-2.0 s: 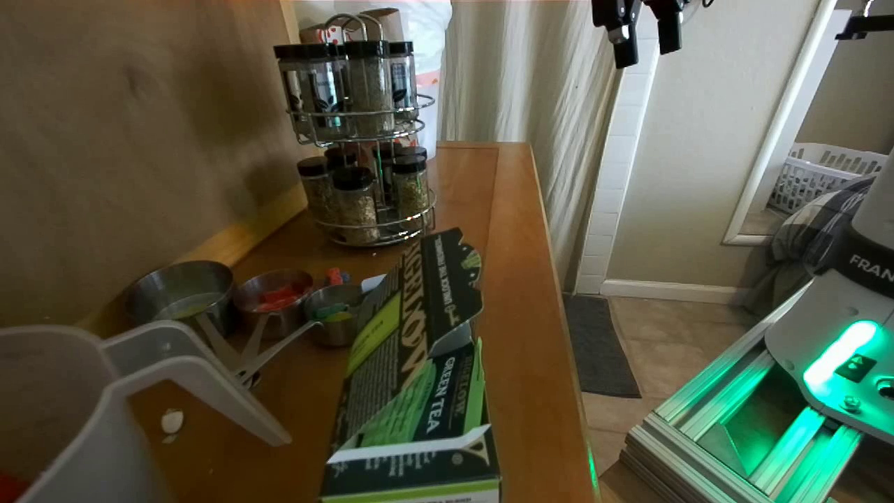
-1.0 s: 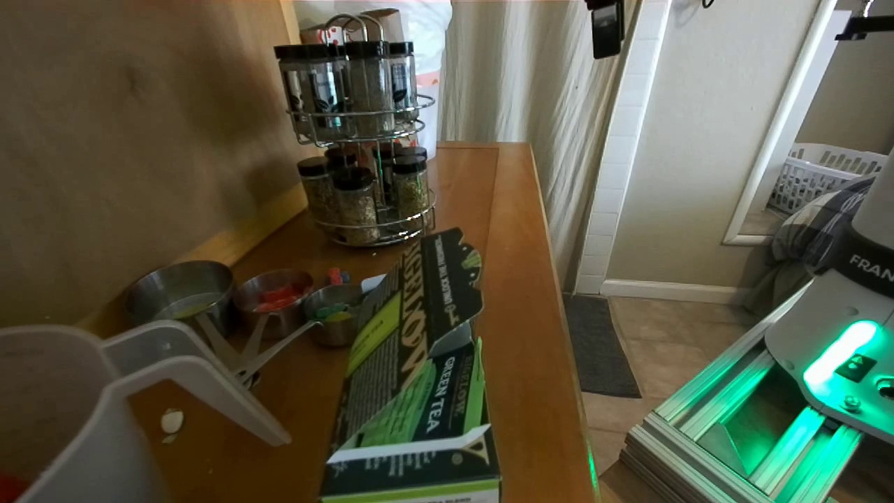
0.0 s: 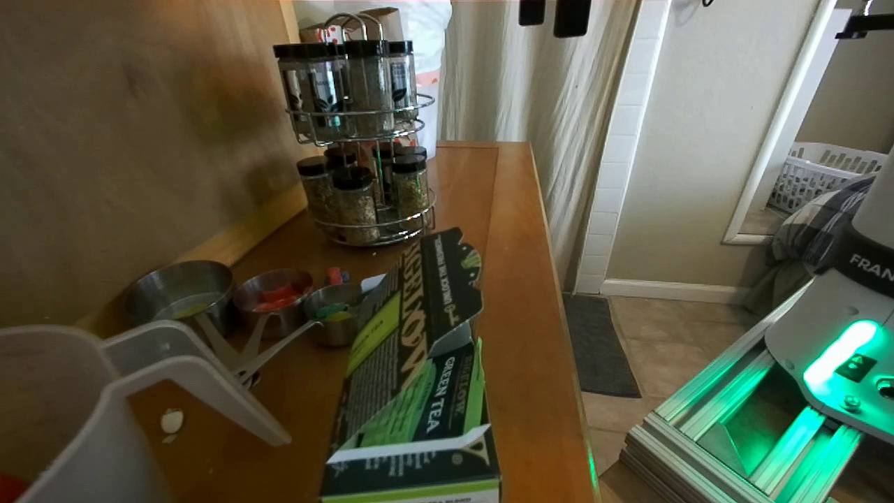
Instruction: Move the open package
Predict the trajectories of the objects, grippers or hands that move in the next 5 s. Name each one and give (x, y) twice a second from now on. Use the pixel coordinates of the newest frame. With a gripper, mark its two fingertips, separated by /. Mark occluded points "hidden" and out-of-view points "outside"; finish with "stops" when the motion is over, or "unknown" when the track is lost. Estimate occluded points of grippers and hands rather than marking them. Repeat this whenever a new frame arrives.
open green tea box: (415, 384) (415, 384) (415, 384) (415, 384) (415, 384) (415, 384) (415, 384) (410, 385) (401, 386) (391, 387) (444, 351)
gripper: (530, 24)/(565, 37) (487, 32)/(560, 46) (442, 48)/(553, 76) (351, 57)/(496, 107) (350, 90)/(513, 136) (259, 50)/(462, 130) (292, 186)/(484, 227) (323, 242)/(500, 267) (333, 285)/(447, 305) (344, 277)/(364, 282) (365, 271)/(368, 272)

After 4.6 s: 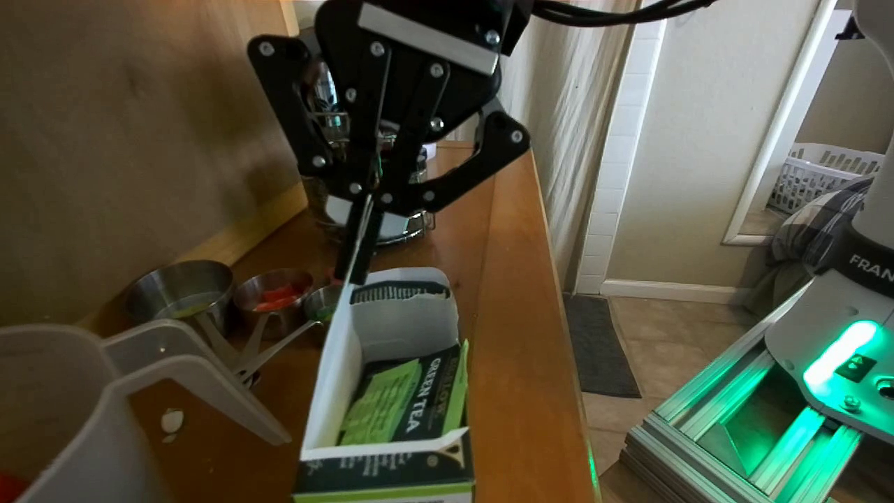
open green tea box: (390, 387) (458, 342) (526, 297) (556, 240) (561, 173) (558, 125) (563, 119) (563, 103) (548, 97) (532, 93) (508, 100)
gripper: (350, 277)/(355, 279) (378, 259)/(381, 260) (471, 142)/(473, 142) (521, 86)/(523, 87) (548, 69)/(550, 69) (559, 37)/(560, 37) (561, 43)/(562, 43) (566, 45)/(566, 45) (540, 50)/(540, 49) (540, 46)/(540, 46) (522, 55)/(522, 54)

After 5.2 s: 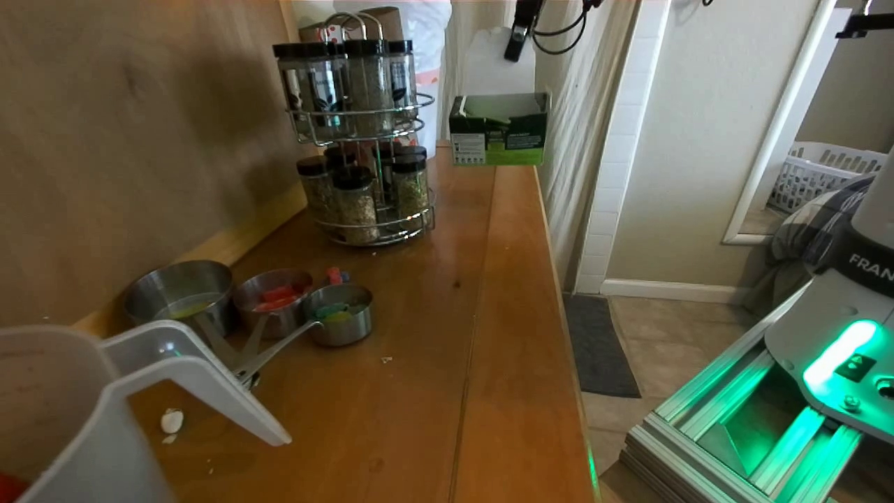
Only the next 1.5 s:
open green tea box: (499, 103) (496, 118) (490, 124) (489, 140)
gripper: (514, 63)/(514, 63) (510, 82)/(510, 81) (503, 89)/(503, 89) (496, 99)/(492, 88)

